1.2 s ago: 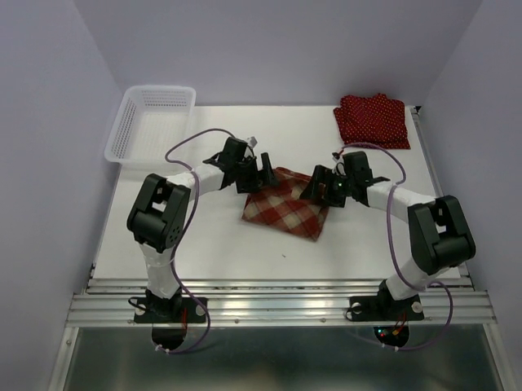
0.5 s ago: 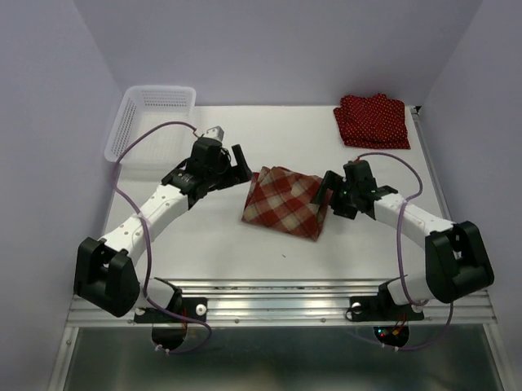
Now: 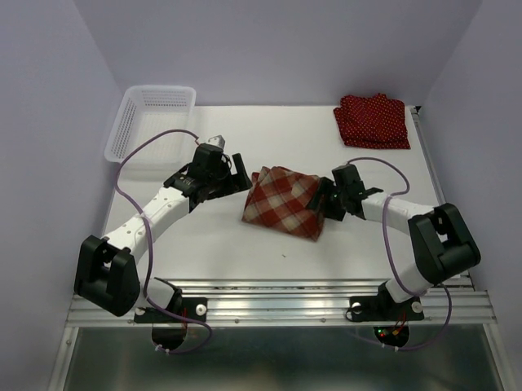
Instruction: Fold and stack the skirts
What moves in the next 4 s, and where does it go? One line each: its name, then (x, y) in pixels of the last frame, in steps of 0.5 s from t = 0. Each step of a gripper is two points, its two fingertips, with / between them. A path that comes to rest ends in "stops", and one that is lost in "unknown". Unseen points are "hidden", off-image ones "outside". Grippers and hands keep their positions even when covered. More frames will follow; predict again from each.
red plaid skirt: (286, 203) (287, 181) (318, 140) (335, 117) (354, 103) (373, 112) stops
robot's left gripper: (227, 191)/(251, 184) (219, 186)/(244, 179) (220, 179)/(244, 169) (220, 174)/(244, 164) (223, 174)/(246, 164) (229, 171)/(251, 162) (231, 166)/(254, 156) (198, 126)/(223, 114) (180, 143)/(204, 130)
robot's right gripper: (309, 207)/(323, 213) (313, 172)/(316, 171) (339, 127)/(342, 126) (353, 101)/(356, 100) (376, 86)/(380, 85) (393, 105)/(396, 105) (390, 109)/(413, 115) (402, 120)/(427, 134) (393, 192)/(416, 210)

